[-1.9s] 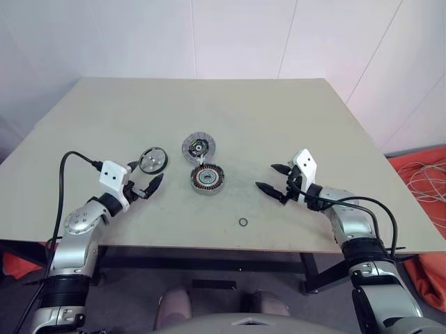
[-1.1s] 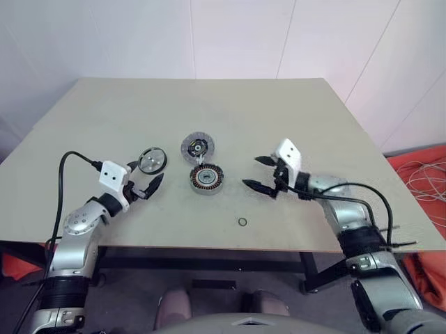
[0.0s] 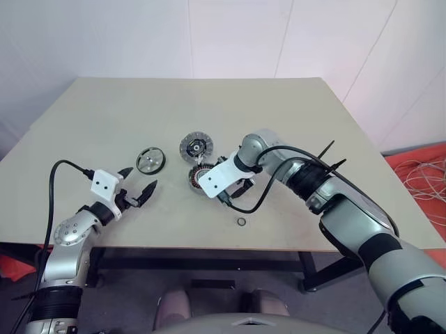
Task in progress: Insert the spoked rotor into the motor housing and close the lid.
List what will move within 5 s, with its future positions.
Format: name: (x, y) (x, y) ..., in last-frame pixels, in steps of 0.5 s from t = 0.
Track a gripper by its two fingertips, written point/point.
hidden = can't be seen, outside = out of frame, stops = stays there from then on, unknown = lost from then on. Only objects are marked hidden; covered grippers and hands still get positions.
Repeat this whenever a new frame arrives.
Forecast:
motor housing with copper coils: (205, 179) (206, 175) (200, 188) (197, 194) (198, 194) stops
round lid with circuit board: (197, 148) (210, 145) (196, 155) (191, 161) (192, 161) stops
small black ring: (241, 221) (240, 221) (240, 221) (240, 221) (241, 220) (242, 220) (243, 220) (244, 219) (238, 209) (214, 187) (204, 190)
right gripper: (212, 171)/(229, 198) (211, 175)/(219, 185) (205, 188)/(213, 197) (203, 193)/(211, 201) (206, 174)/(216, 197) (240, 185)/(240, 214) (236, 204)/(240, 235) (240, 209)/(242, 223) (235, 206)/(237, 214) (213, 183)/(214, 191) (203, 186)/(203, 193)

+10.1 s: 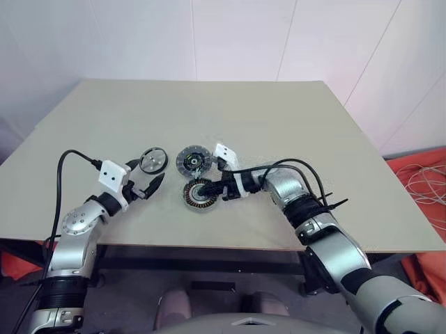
spoked rotor: (154, 161) (154, 161) (154, 161) (154, 161) (154, 161) (157, 159) (158, 157) (162, 155) (159, 159) stops
left gripper: (140, 159)/(164, 173) (141, 157)/(165, 171) (128, 161)/(151, 161) (144, 159)/(153, 158) (147, 173)/(152, 157) (149, 170)/(151, 153) (151, 168)/(152, 150) (153, 161)/(151, 154) (151, 161)/(149, 154) (147, 166)/(146, 157) (148, 172)/(143, 155)
right gripper: (197, 191)/(198, 194) (199, 191)/(199, 194) (201, 183)/(202, 186) (217, 158)/(215, 184) (226, 159)/(222, 184) (227, 157)/(223, 182) stops

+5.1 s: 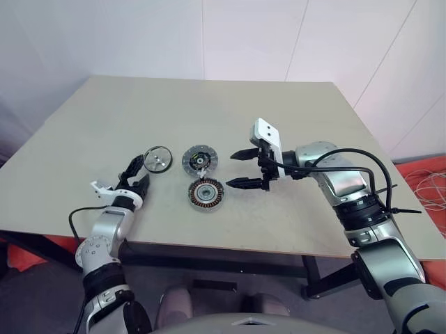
spoked rotor: (157, 159) (160, 159) (162, 157) (162, 156) (162, 154) (158, 156) (163, 171) (182, 176) (201, 174) (204, 179) (205, 183)
left gripper: (148, 173)/(143, 154) (153, 171)/(148, 153) (155, 169)/(152, 149) (157, 166)/(154, 145) (157, 160)/(156, 148) (153, 161)/(151, 156) (153, 178)/(153, 173) (170, 185)/(170, 180) (191, 182)/(190, 177) (193, 185)/(193, 180) (195, 189)/(196, 183)
right gripper: (230, 157)/(226, 183) (230, 157)/(226, 183) (230, 157)/(226, 183) (230, 157)/(226, 183) (230, 158)/(226, 184) (231, 160)/(227, 186) (236, 162)/(232, 187) (240, 163)/(237, 189) stops

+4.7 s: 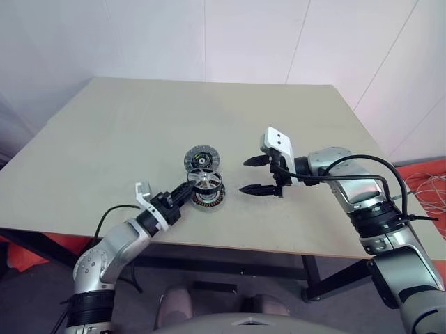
motor housing with copper coils: (208, 193) (208, 193) (208, 193) (207, 193) (207, 193) (205, 194) (204, 196) (203, 196) (201, 196) stops
spoked rotor: (204, 181) (206, 185) (207, 187) (208, 188) (207, 189) (205, 192) (204, 193) (203, 194) (201, 194) stops
left gripper: (194, 186)/(194, 181) (196, 190)/(196, 184) (197, 192)/(198, 186) (195, 195)/(197, 178) (194, 196)/(197, 175) (191, 200)/(198, 181) (191, 202)/(196, 192) (162, 185)/(166, 181) (119, 164)/(135, 161) (108, 157)/(131, 154) (115, 156)/(138, 156)
right gripper: (242, 164)/(239, 190) (242, 164)/(239, 189) (242, 164)/(238, 189) (242, 164)/(237, 189) (239, 164)/(235, 190) (237, 164)/(233, 190) (237, 165)/(233, 191) (227, 169)/(224, 193) (206, 176)/(205, 187) (197, 181)/(197, 186) (204, 186)/(205, 195)

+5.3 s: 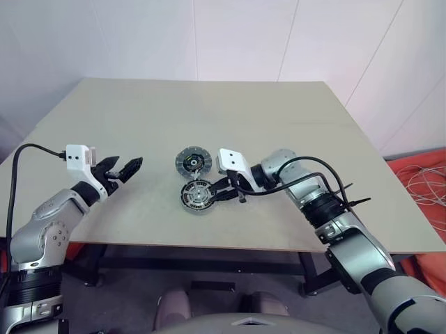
motor housing with copper coils: (198, 196) (198, 196) (195, 196) (197, 191) (206, 182) (214, 181) (206, 183) (205, 183) (204, 183) (205, 182) (207, 177)
round lid with circuit board: (194, 162) (193, 162) (190, 162) (198, 159) (221, 156) (232, 157) (226, 154) (225, 154) (223, 154) (223, 153) (230, 154)
spoked rotor: (198, 195) (198, 195) (195, 194) (197, 188) (208, 177) (215, 177) (206, 181) (205, 181) (204, 181) (205, 180) (208, 175)
left gripper: (119, 156)/(143, 157) (126, 169)/(147, 171) (125, 175)/(146, 176) (127, 178)/(149, 184) (136, 183)/(155, 198) (140, 179)/(158, 195) stops
right gripper: (208, 189)/(209, 200) (208, 182)/(227, 207) (209, 186)/(226, 201) (210, 184)/(218, 193) (216, 178)/(223, 186) (217, 178)/(226, 188) (207, 176)/(221, 196) (213, 176)/(235, 196) (214, 177)/(233, 193) (215, 179)/(223, 186) (215, 177)/(222, 185)

